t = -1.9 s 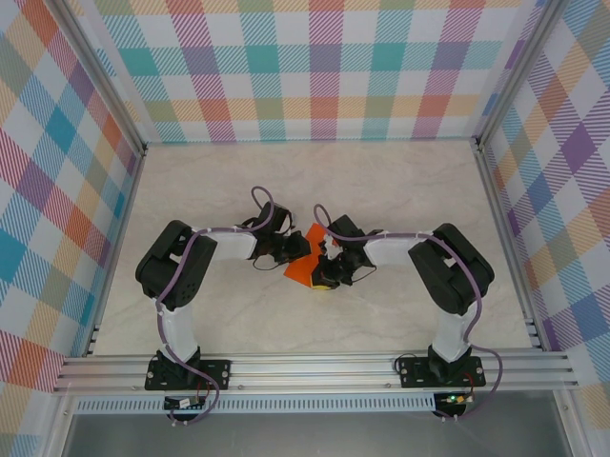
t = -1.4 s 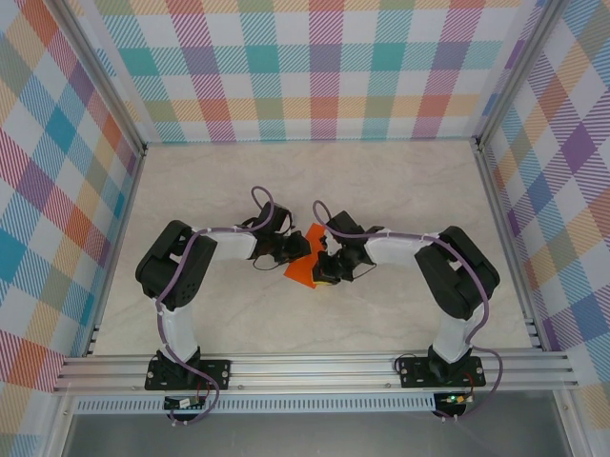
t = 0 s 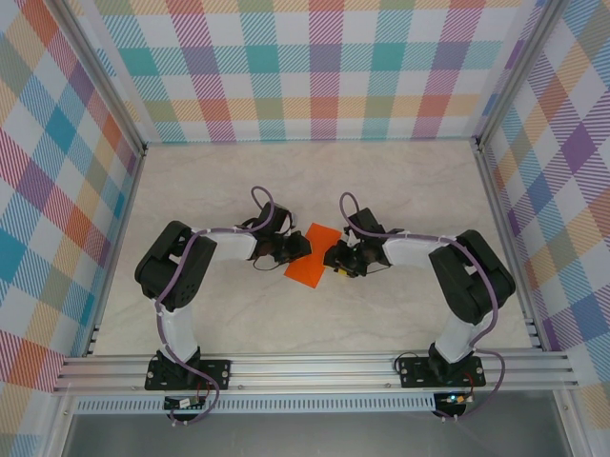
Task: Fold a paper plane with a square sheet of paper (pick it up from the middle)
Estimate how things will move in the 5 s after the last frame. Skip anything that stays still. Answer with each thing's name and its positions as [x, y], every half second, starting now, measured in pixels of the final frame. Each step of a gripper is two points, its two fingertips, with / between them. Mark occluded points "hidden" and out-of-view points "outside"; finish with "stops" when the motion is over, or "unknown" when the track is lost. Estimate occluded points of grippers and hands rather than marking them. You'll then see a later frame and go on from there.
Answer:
orange paper sheet: [314, 255] [314, 255] [314, 255] [314, 255] [313, 255] [312, 254] [310, 253] [322, 245] [363, 257] [377, 263] [358, 270]
robot's left gripper: [308, 254]/[311, 253] [308, 254]/[311, 253] [308, 254]/[311, 253] [308, 254]/[311, 253] [308, 254]/[311, 253] [307, 254]/[310, 253] [305, 255]/[309, 253] [274, 243]/[284, 238] [228, 282]/[244, 277] [221, 292]/[237, 287] [228, 292]/[245, 286]
robot's right gripper: [324, 265]/[334, 270] [325, 265]/[333, 270] [325, 264]/[333, 269] [325, 258]/[333, 263] [321, 257]/[329, 262] [316, 255]/[323, 259] [318, 262]/[319, 263] [327, 254]/[327, 254] [367, 272]/[368, 272] [383, 273]/[383, 273] [365, 275]/[366, 275]

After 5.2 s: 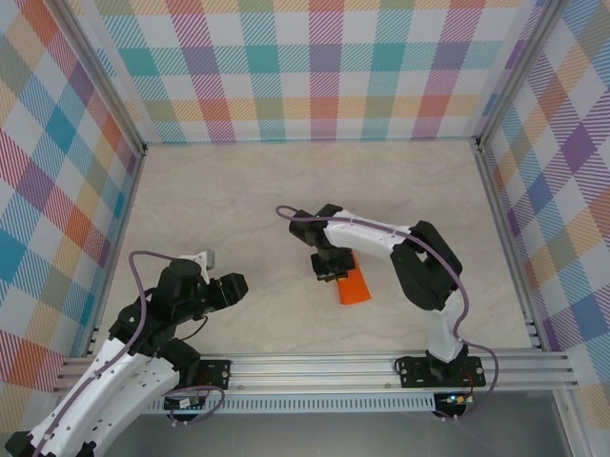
orange paper sheet: [349, 273] [330, 269] stops
robot's left gripper: [230, 288]/[247, 282] [254, 285]/[268, 279] [301, 272]/[310, 270] [313, 268]/[320, 266] [318, 283]/[332, 286] [332, 289]/[350, 304] [329, 288]/[341, 299] [332, 293]/[332, 293] [330, 294]/[330, 294] [329, 293]/[329, 293] [326, 289]/[326, 289]
robot's right gripper: [337, 279]/[339, 278] [318, 264]/[332, 265] [340, 267]/[350, 270] [340, 273]/[345, 274] [338, 266]/[342, 268] [338, 267]/[339, 268] [338, 268]/[339, 268] [339, 268]/[342, 269] [346, 257]/[352, 259] [334, 252]/[336, 253] [332, 256]/[334, 257]

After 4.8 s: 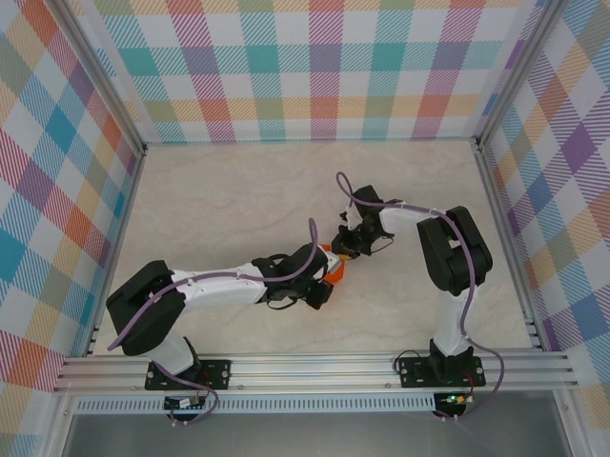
robot's left gripper: [327, 292]/[327, 292] [321, 285]/[322, 285] [316, 285]/[317, 286] stops
robot's right gripper: [332, 255]/[334, 256] [332, 256]/[334, 256] [332, 256]/[334, 257] [332, 256]/[334, 257] [332, 256]/[334, 257] [332, 256]/[334, 257] [334, 256]/[339, 257] [343, 267]/[345, 268] [330, 279]/[331, 279] [325, 277]/[327, 277] [330, 283]/[331, 283]

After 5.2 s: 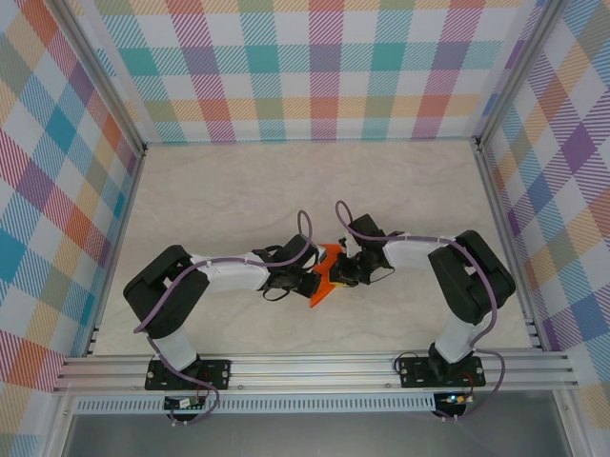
robot's right gripper: [330, 282]/[332, 282] [336, 278]/[338, 279] [337, 271]/[339, 272] [339, 274]/[341, 275] [326, 285]/[326, 285] [323, 290]/[323, 290] [321, 293]/[321, 293] [318, 299]/[318, 299] [314, 298]/[314, 298] [313, 300]/[313, 300] [313, 306]/[313, 306]

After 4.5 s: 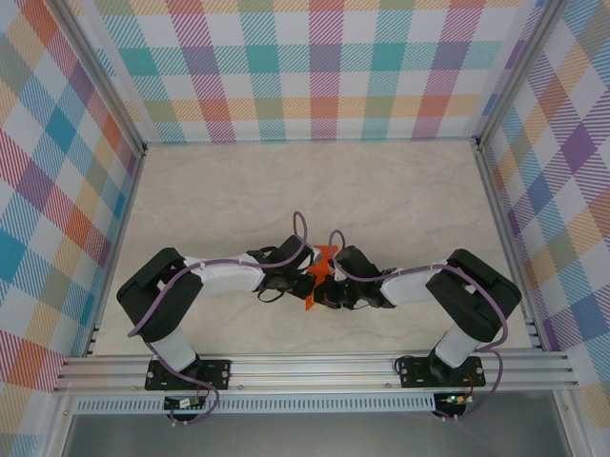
robot's right gripper: [313, 300]/[313, 300] [313, 305]/[313, 305] [308, 303]/[308, 303] [310, 305]/[310, 305] [304, 309]/[304, 309] [305, 308]/[305, 308] [302, 305]/[302, 305] [304, 310]/[304, 310] [339, 281]/[339, 281] [322, 282]/[322, 282] [326, 277]/[326, 277]

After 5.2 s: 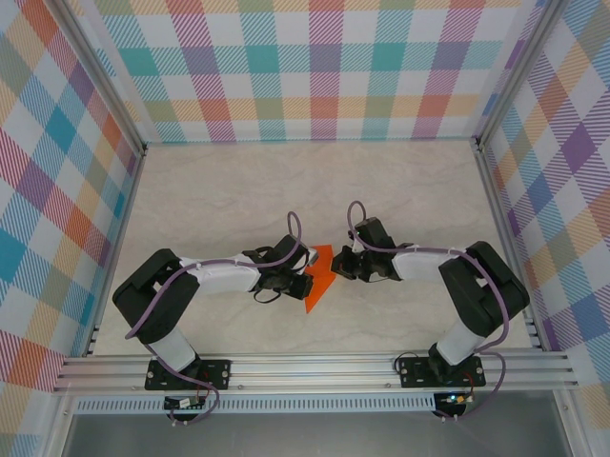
robot's left gripper: [306, 288]/[307, 289] [305, 289]/[307, 289] [299, 287]/[308, 291] [293, 273]/[303, 275] [306, 288]/[310, 289] [302, 286]/[305, 286] [297, 284]/[308, 287] [299, 294]/[316, 301] [303, 295]/[314, 299] [303, 294]/[309, 295] [299, 298]/[301, 298]
robot's right gripper: [331, 270]/[331, 270] [331, 273]/[331, 273] [324, 273]/[324, 273] [325, 273]/[326, 273] [333, 269]/[341, 272] [324, 274]/[333, 279] [321, 275]/[323, 276] stops

